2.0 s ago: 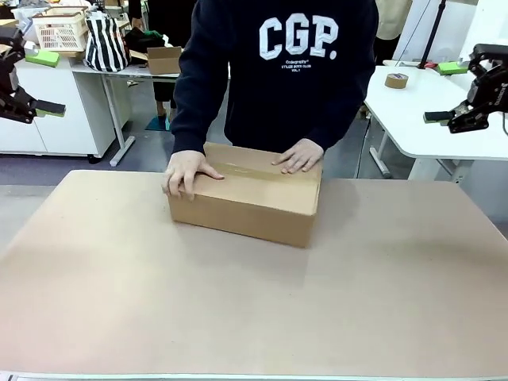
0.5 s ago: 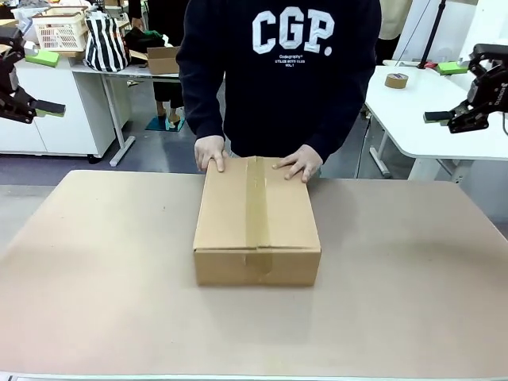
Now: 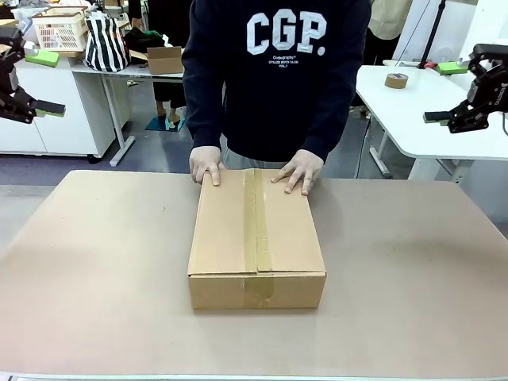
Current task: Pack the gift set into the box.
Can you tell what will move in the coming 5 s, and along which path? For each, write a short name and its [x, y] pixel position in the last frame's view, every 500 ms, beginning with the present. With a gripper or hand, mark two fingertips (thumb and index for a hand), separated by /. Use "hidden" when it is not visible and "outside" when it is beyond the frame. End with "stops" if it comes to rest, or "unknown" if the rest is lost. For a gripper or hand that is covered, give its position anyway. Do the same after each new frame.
robot's left gripper: [58, 64]/[64, 109] [58, 64]/[64, 109] [58, 64]/[64, 109] [65, 53]/[70, 85] [104, 67]/[105, 52] [117, 84]/[118, 58] [180, 166]/[187, 132] [200, 225]/[206, 192] [203, 229]/[208, 198] [209, 241]/[212, 209] [216, 242]/[219, 210]
robot's right gripper: [424, 117]/[437, 71] [424, 117]/[437, 71] [424, 117]/[437, 71] [413, 108]/[428, 72] [361, 109]/[375, 119] [352, 120]/[360, 143] [332, 139]/[333, 165] [290, 181]/[294, 206] [288, 192]/[294, 218] [281, 212]/[285, 238] [278, 212]/[281, 237]

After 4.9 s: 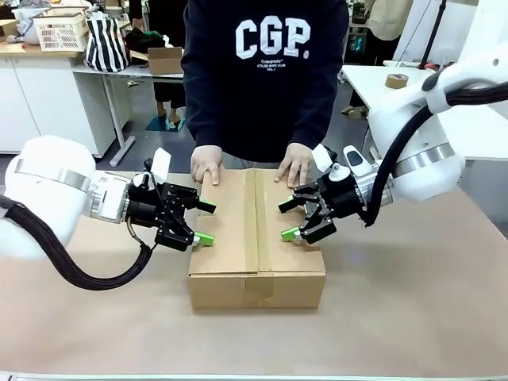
brown tape roll: [396, 81] [396, 81] [396, 81] [396, 81] [396, 81] [396, 81] [396, 81] [396, 81] [407, 79] [385, 82] [336, 88]
hand on the left: [215, 184]/[198, 182] [216, 184]/[199, 182] [216, 184]/[199, 182] [215, 184]/[199, 182] [237, 176]/[225, 178] [264, 166]/[259, 173] outside outside [286, 164]/[281, 171] [282, 150]/[279, 157] [276, 127]/[275, 133]
hand on the right: [276, 180]/[290, 187] [276, 180]/[290, 187] [276, 180]/[290, 187] [276, 180]/[290, 187] [297, 166]/[307, 173] [324, 148]/[329, 156] outside [391, 83]/[400, 77] [400, 82]/[410, 75] [381, 83]/[388, 78] [337, 86]/[341, 86]
robot's left gripper: [213, 241]/[216, 210] [228, 248]/[232, 216] [230, 248]/[233, 216] stops

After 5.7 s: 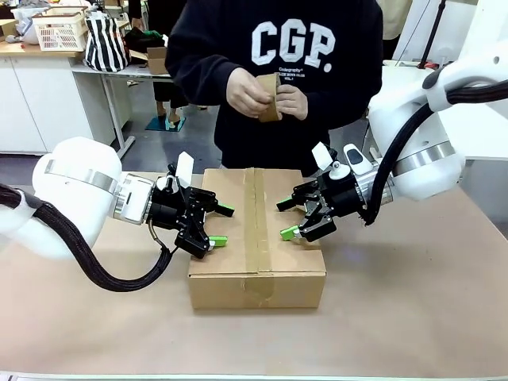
brown tape roll: [268, 98] [267, 98] [266, 99] [268, 99] [269, 99] [268, 104] [265, 111] [262, 117] [261, 142] [264, 165] [262, 182]
hand on the left: [268, 94]/[271, 100] [263, 90]/[267, 98] [259, 85]/[264, 97] [262, 81]/[264, 91] [265, 76]/[263, 85] [265, 82]/[262, 90] [263, 90]/[262, 97] [261, 98]/[261, 105] [259, 174]/[260, 180] [261, 246]/[260, 252] [261, 282]/[259, 289]
hand on the right: [277, 90]/[275, 97] [275, 90]/[275, 98] [274, 91]/[275, 99] [276, 93]/[276, 101] [278, 95]/[278, 104] [275, 95]/[276, 105] [271, 94]/[272, 106] [267, 94]/[269, 107] [258, 120]/[253, 131] [259, 149]/[250, 154] [257, 167]/[252, 166]

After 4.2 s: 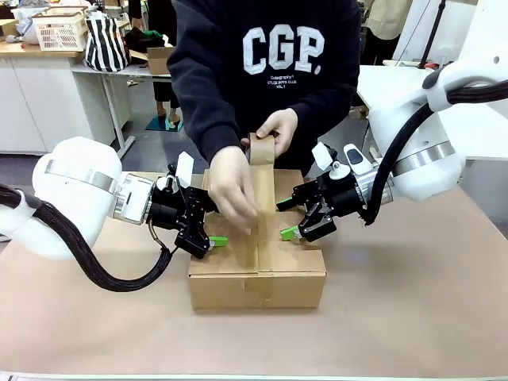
brown tape roll: [262, 152] [265, 173] [260, 187] [259, 189] [259, 187] [258, 184] [257, 172] [256, 157] [256, 144] [254, 141] [255, 148]
hand on the left: [258, 210]/[257, 217] [263, 269]/[261, 275] [260, 291]/[257, 298] [259, 294]/[254, 298] [254, 295]/[242, 324] [269, 278]/[263, 290] [271, 237]/[266, 261] [271, 206]/[266, 234] [269, 183]/[265, 207] [266, 175]/[264, 196] [264, 177]/[264, 197]
hand on the right: [258, 135]/[243, 142] [260, 159]/[254, 163] [256, 172]/[251, 167] [255, 175]/[250, 171] [255, 175]/[249, 170] [254, 169]/[248, 166] [254, 158]/[244, 159] [254, 144]/[242, 146] [254, 131]/[241, 133] [253, 131]/[240, 131] [253, 140]/[241, 138]

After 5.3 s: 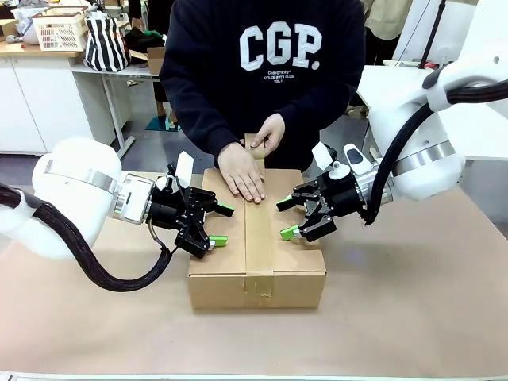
brown tape roll: [255, 152] [260, 154] [265, 157] [273, 158] [297, 157] [331, 160] hidden hidden hidden hidden hidden
hand on the left: [263, 179]/[264, 198] [262, 177]/[264, 193] [260, 176]/[265, 189] [261, 181]/[266, 193] [266, 196]/[266, 213] [256, 174]/[262, 184] outside outside outside outside outside
hand on the right: [253, 145]/[241, 142] [256, 146]/[251, 147] [258, 148]/[262, 153] [265, 148]/[274, 156] [291, 144]/[301, 151] [328, 147]/[337, 154] outside outside outside outside outside
robot's left gripper: [232, 245]/[234, 213] [232, 245]/[234, 213] [232, 245]/[234, 213] [232, 245]/[234, 213] [232, 246]/[234, 214] [232, 246]/[234, 214] [232, 245]/[234, 213] [232, 245]/[234, 213] [232, 245]/[234, 213] [224, 233]/[229, 208] [165, 185]/[171, 191]
robot's right gripper: [277, 210]/[281, 235] [277, 210]/[281, 235] [277, 210]/[281, 235] [277, 211]/[281, 235] [277, 211]/[281, 236] [277, 211]/[281, 236] [277, 210]/[281, 235] [277, 210]/[281, 235] [277, 210]/[281, 235] [282, 206]/[285, 226] [340, 179]/[343, 167]

